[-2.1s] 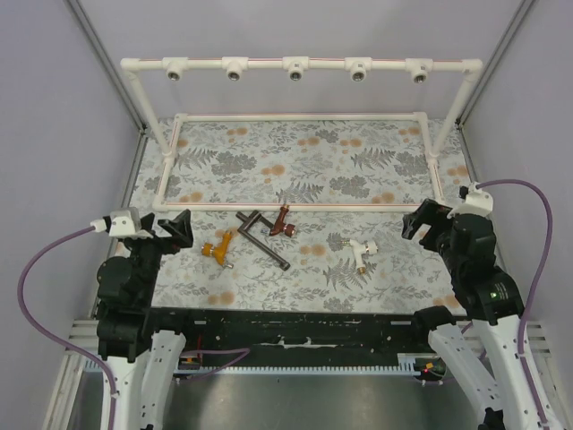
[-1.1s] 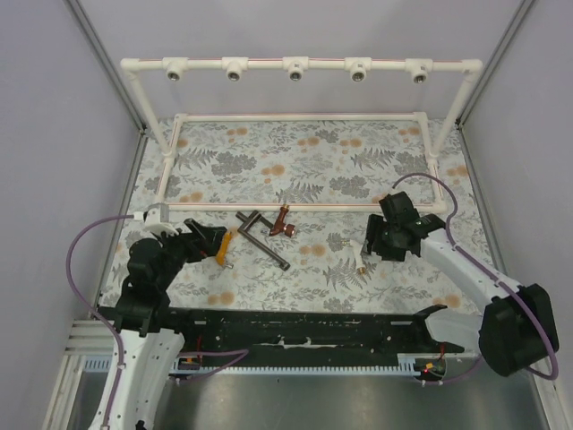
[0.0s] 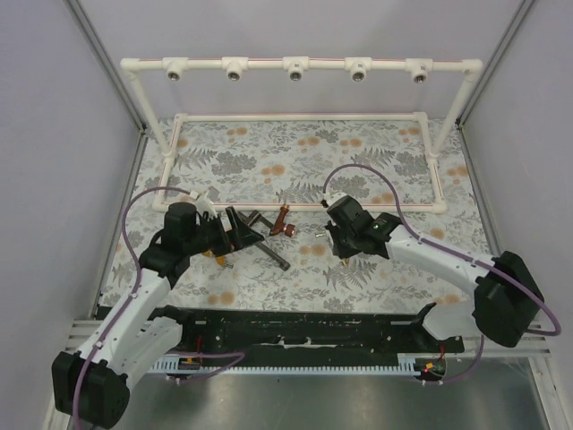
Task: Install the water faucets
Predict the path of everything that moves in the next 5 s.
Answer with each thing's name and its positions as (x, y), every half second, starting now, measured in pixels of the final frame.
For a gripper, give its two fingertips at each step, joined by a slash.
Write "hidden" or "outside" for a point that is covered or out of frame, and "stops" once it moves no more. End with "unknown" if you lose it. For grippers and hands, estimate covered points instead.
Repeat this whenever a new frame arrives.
white faucet: (338, 242) (300, 240) (300, 240) (299, 239) (296, 234) (295, 231) (293, 233) (288, 232) (282, 228) (237, 217) (201, 213)
left gripper: (230, 208)/(263, 237) (262, 185)/(294, 223) (288, 192)/(294, 233) (291, 198)/(294, 234) (291, 220)/(298, 234) (295, 226)/(301, 232) (297, 228)/(304, 233) (295, 228)/(301, 233) (286, 226)/(292, 232) (239, 215)/(246, 220) (202, 212)/(214, 217)
right gripper: (331, 238)/(340, 250) (302, 236)/(310, 250) (302, 236)/(310, 250) (302, 237)/(309, 250) (303, 238)/(307, 250) (311, 234)/(311, 248) (311, 235)/(310, 250) (310, 234)/(315, 251) (308, 230)/(324, 252) (321, 198)/(336, 214) (344, 199)/(363, 196)

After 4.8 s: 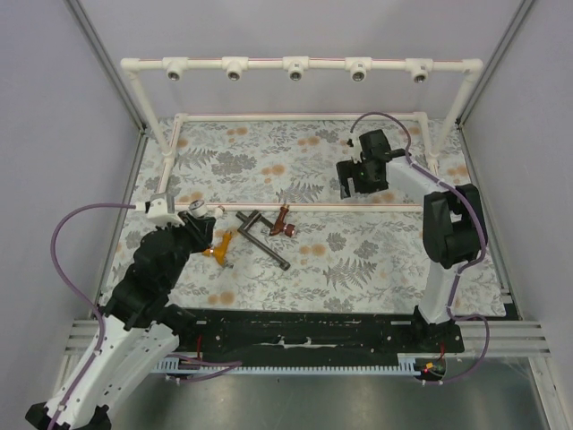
white faucet: (203, 216) (198, 207) (199, 190) (171, 162) (160, 122) (163, 116) (165, 111) (158, 108) (146, 107) (149, 106) (151, 102)
white pipe frame with sockets: (301, 131) (302, 133) (303, 148) (304, 154) stops
dark metal faucet: (261, 237) (261, 238) (259, 249) (258, 253) stops
reddish-brown faucet: (282, 224) (282, 226) (282, 240) (281, 246) stops
left gripper: (203, 216)/(215, 220) (201, 205)/(213, 212) (202, 184)/(215, 190) (176, 156)/(181, 167) (164, 115)/(165, 126) (166, 108)/(168, 119) (168, 103)/(169, 115) (162, 100)/(162, 111) (149, 99)/(150, 110) (152, 98)/(153, 109) (156, 93)/(156, 104)
right gripper: (344, 197)/(360, 191) (345, 202)/(369, 205) (342, 226)/(368, 230) (338, 223)/(361, 221) (331, 196)/(348, 205) (366, 115)/(387, 146) (368, 101)/(393, 131) (368, 98)/(394, 124) stops

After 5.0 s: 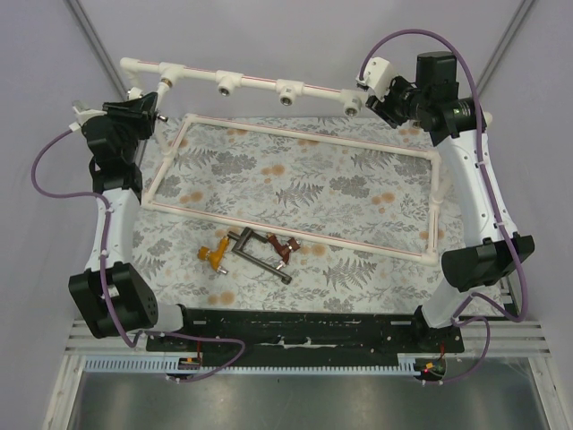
white faucet: (151, 101) (152, 101) (154, 102) (154, 101) (155, 100) (157, 98) (158, 96) (162, 97) stops
left gripper: (156, 92)/(157, 104) (156, 93)/(157, 104) (156, 93)/(158, 105) (156, 92)/(159, 105) (159, 90)/(160, 103) (159, 89)/(165, 95) (159, 94)/(167, 94) (156, 96)/(167, 98) (158, 96)/(171, 104) (152, 98)/(174, 107) (149, 103)/(179, 111)

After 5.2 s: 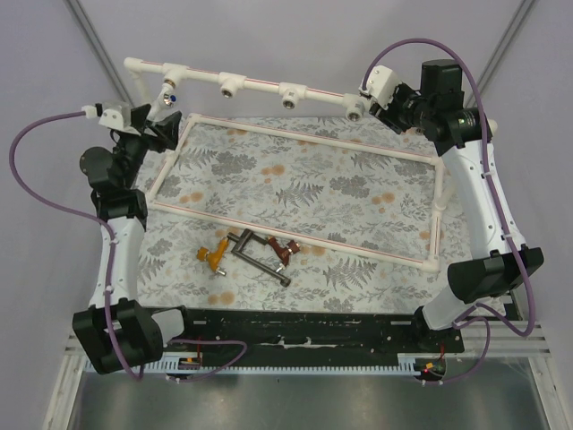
left gripper: (148, 105)/(180, 113) (142, 93)/(148, 118) (147, 96)/(155, 125) (158, 93)/(168, 119) (165, 91)/(169, 107) (163, 94)/(170, 101) (158, 98)/(170, 101) (151, 102)/(171, 111) (134, 109)/(173, 122) (142, 97)/(150, 121) (149, 99)/(159, 128)

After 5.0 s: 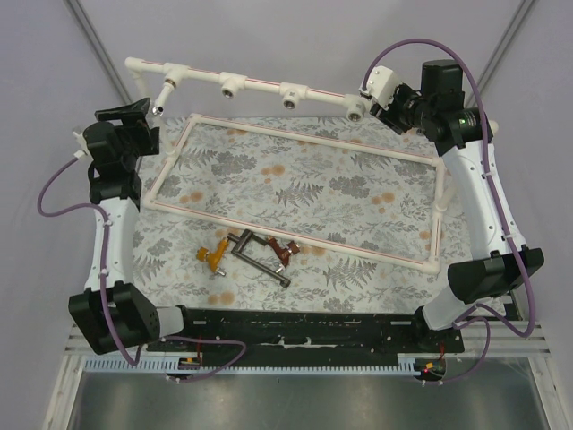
left gripper: (149, 99)/(159, 128) (155, 92)/(163, 113) (156, 94)/(164, 101) (153, 96)/(179, 107) (147, 95)/(201, 124) (144, 91)/(155, 117) (154, 97)/(167, 127) (160, 94)/(169, 115) (159, 93)/(170, 105) (157, 97)/(174, 106) (152, 92)/(167, 114)

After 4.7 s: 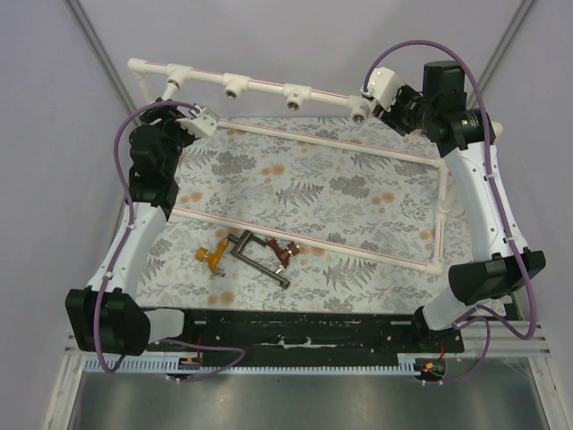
left gripper: (158, 99)/(177, 110) (146, 86)/(158, 117) (151, 93)/(160, 124) (159, 92)/(163, 115) (165, 89)/(166, 103) (160, 94)/(171, 103) (135, 94)/(183, 106) (143, 91)/(161, 114) (157, 89)/(167, 118) (167, 92)/(174, 112) (161, 95)/(172, 105)

